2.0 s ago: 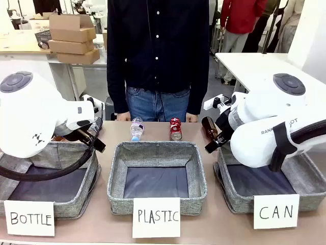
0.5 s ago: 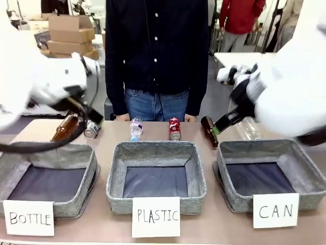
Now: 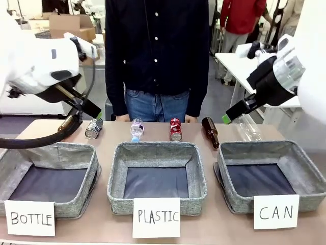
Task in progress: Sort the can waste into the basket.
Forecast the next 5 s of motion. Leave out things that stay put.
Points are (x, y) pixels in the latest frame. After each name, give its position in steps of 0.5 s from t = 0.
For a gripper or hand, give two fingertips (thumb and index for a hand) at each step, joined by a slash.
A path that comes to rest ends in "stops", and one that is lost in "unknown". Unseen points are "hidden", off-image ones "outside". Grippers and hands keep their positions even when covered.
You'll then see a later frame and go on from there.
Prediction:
brown glass bottle: (66, 129) (66, 129) (66, 129) (66, 129) (82, 109) hidden hidden (69, 144) (52, 183) (49, 182) (49, 182)
hand on the left: (127, 124)/(124, 129) (127, 123)/(124, 129) (129, 114)/(123, 119) (75, 126)/(59, 129) (93, 107)/(76, 112) (137, 0)/(130, 0) (118, 40)/(108, 43) (79, 140)/(60, 152) (62, 171)/(39, 191) (125, 109)/(120, 114) (118, 122)/(115, 128)
robot's left gripper: (98, 115)/(75, 100) (88, 93)/(76, 92) (53, 66)/(56, 89) (56, 69)/(59, 90) stops
robot's right gripper: (246, 111)/(225, 120) (250, 109)/(241, 100) (284, 82)/(307, 55) (279, 88)/(299, 62) (272, 92)/(285, 67) (209, 111)/(193, 102) (206, 126)/(189, 120) (191, 127)/(173, 121) (183, 127)/(165, 125) (183, 127)/(167, 127) (181, 127)/(170, 127)

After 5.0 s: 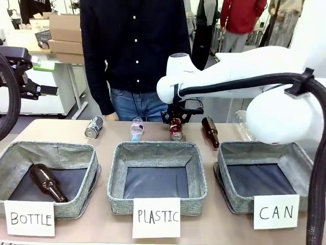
small plastic water bottle with blue cap: (137, 129) (137, 129) (137, 129) hidden hidden hidden (153, 179) (150, 180) stops
red soda can: (176, 129) (179, 126) (189, 113) (236, 134) (272, 152) (265, 157) (251, 175) (249, 179) stops
hand on the left: (118, 122)/(115, 128) (115, 121)/(112, 127) (140, 108)/(127, 119) (146, 48)/(138, 53) (153, 0)/(148, 0) (157, 32)/(152, 36) (151, 153)/(147, 168) (143, 120)/(136, 128) (124, 122)/(121, 128) (114, 124)/(110, 129) (118, 123)/(114, 129)
hand on the right: outside outside (181, 121)/(184, 127) (184, 122)/(187, 127) (186, 122)/(190, 127) (186, 122)/(190, 127) (187, 121)/(191, 125) (185, 121)/(189, 126) (177, 121)/(181, 126) (172, 121)/(177, 126) (177, 121)/(181, 126)
robot's right gripper: (181, 127)/(170, 127) (178, 129)/(175, 129) (184, 118)/(183, 118) (236, 136)/(235, 136) (250, 156)/(249, 156) (256, 153)/(242, 154) (256, 154)/(242, 155) (256, 153)/(239, 152) (239, 124)/(237, 111) (236, 110)/(248, 94) (237, 113)/(246, 98)

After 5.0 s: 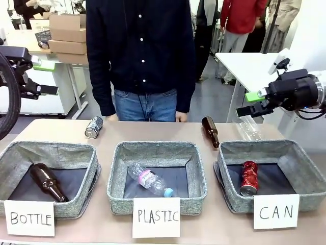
black and silver Pepsi can: (94, 128) (94, 128) (94, 128) (94, 128) (94, 128) (94, 128) (94, 128) (95, 128) (95, 126) (94, 114) (91, 109)
small plastic water bottle with blue cap: (150, 180) (150, 180) (150, 180) (150, 180) (150, 180) (150, 180) (150, 180) (140, 179) (132, 178) stops
large clear plastic bottle: (248, 127) (248, 127) (248, 126) (201, 80) hidden (164, 2) (164, 173) (164, 175) stops
hand on the left: (118, 123)/(114, 129) (131, 123)/(127, 129) (130, 123)/(126, 129) (127, 122)/(123, 129) (127, 122)/(123, 128) (126, 122)/(122, 129) (123, 120)/(120, 127) (120, 122)/(116, 128) stops
hand on the right: (177, 121)/(181, 126) (228, 97)/(239, 105) (234, 117)/(250, 123) (205, 79)/(206, 95) (171, 0)/(176, 0) (167, 4)/(173, 0) (161, 156)/(175, 168) (171, 136)/(179, 143) (178, 120)/(182, 122) (177, 120)/(181, 124) (177, 121)/(181, 125)
robot's left gripper: (55, 69)/(57, 90) (55, 69)/(57, 90) (59, 74)/(55, 91) (89, 104)/(70, 107) (91, 128)/(71, 126) (102, 122)/(84, 123) (103, 124)/(85, 126) (101, 128)/(90, 129) (100, 130)/(91, 131) (99, 129)/(91, 130) (102, 98)/(94, 100)

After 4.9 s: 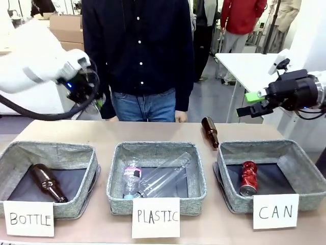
black and silver Pepsi can: (93, 104) (85, 130) (87, 136) (158, 140) (253, 140) (272, 144) (269, 158) (264, 174) (260, 190) stops
brown glass bottle: (210, 132) (210, 132) (210, 132) (203, 122) (165, 34) hidden hidden hidden hidden hidden hidden
hand on the left: (118, 124)/(114, 130) (125, 123)/(121, 129) (128, 123)/(124, 129) (127, 124)/(124, 130) (127, 123)/(123, 129) (127, 123)/(123, 129) (127, 123)/(123, 129) (127, 123)/(123, 129) (127, 122)/(123, 129) (140, 89)/(139, 98) (154, 56)/(156, 67)
hand on the right: (176, 121)/(180, 126) (178, 121)/(182, 124) (191, 125)/(204, 129) (193, 121)/(209, 126) (157, 32)/(169, 30) (155, 2)/(162, 1) (158, 0)/(164, 0) (159, 0)/(165, 0) (160, 0)/(166, 0) stops
robot's left gripper: (100, 107)/(92, 109) (97, 119)/(93, 121) (88, 139)/(86, 138) (160, 151)/(157, 148) (262, 138)/(252, 134) (279, 146)/(269, 144) (293, 157)/(268, 149) (289, 154)/(266, 145) (260, 157)/(235, 153) (184, 107)/(165, 124) (103, 86)/(103, 114)
robot's right gripper: (237, 113)/(246, 97) (237, 113)/(246, 97) (242, 110)/(251, 96) outside outside outside outside outside outside (245, 113)/(253, 104) (217, 107)/(211, 83)

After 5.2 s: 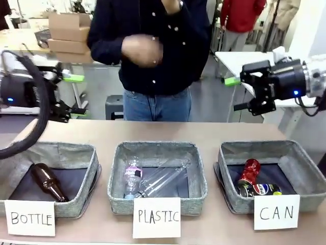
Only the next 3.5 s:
brown glass bottle: hidden hidden hidden (80, 142) (52, 170) (30, 192) stops
hand on the left: (159, 42)/(162, 55) (134, 74)/(129, 88) (109, 106)/(96, 121) (98, 121)/(84, 135) (110, 111)/(102, 122) (119, 105)/(116, 112) (116, 114)/(113, 121) (114, 123)/(111, 129)
hand on the right: (162, 0)/(168, 0) (172, 47)/(177, 48) (181, 93)/(185, 95) (186, 121)/(190, 124) (184, 121)/(188, 124) (182, 121)/(186, 124) (179, 121)/(183, 124) (176, 120)/(181, 125)
robot's left gripper: (85, 82)/(87, 111) (95, 87)/(96, 115) stops
robot's right gripper: (231, 108)/(223, 84) (222, 109)/(214, 85) stops

